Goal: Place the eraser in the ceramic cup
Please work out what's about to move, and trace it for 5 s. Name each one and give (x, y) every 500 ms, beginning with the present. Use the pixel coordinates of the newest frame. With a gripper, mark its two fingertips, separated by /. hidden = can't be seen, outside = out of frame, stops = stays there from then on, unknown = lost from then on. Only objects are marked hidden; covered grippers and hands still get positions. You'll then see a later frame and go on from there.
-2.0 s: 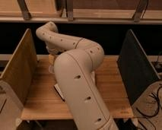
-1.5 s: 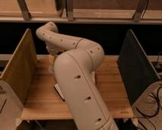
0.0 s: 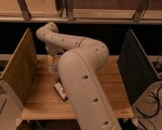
robot's right gripper: (52, 66)/(61, 55) (57, 73)/(69, 61) (60, 83)/(73, 72) (54, 88)/(67, 76) (52, 90)/(64, 79) (50, 93)/(62, 80) (49, 94)/(61, 82) (49, 94)/(60, 83) (49, 94)/(60, 84) (50, 94)/(62, 84) (52, 93)/(60, 85)

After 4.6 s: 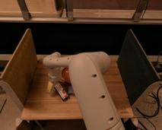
black and white eraser: (61, 92) (61, 92) (59, 90) (56, 89) (53, 84) (51, 73) (50, 65) (52, 59) (53, 55) (52, 57) (51, 59)
robot's right gripper: (50, 93)/(62, 84) (53, 92)/(60, 86) (55, 90)/(57, 88) (50, 87)/(53, 84) (45, 83)/(48, 80) (41, 69)/(44, 65) (39, 64)/(42, 60) (40, 58)/(43, 54) (44, 51)/(47, 47) (44, 53)/(46, 49) (41, 55)/(44, 52)

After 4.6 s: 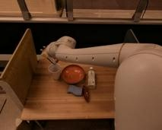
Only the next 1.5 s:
black and white eraser: (51, 58) (51, 60) (50, 62) (52, 63)
robot's right gripper: (43, 53)/(46, 49) (41, 56)/(44, 52) (42, 57)/(44, 54) (42, 61)/(48, 54)

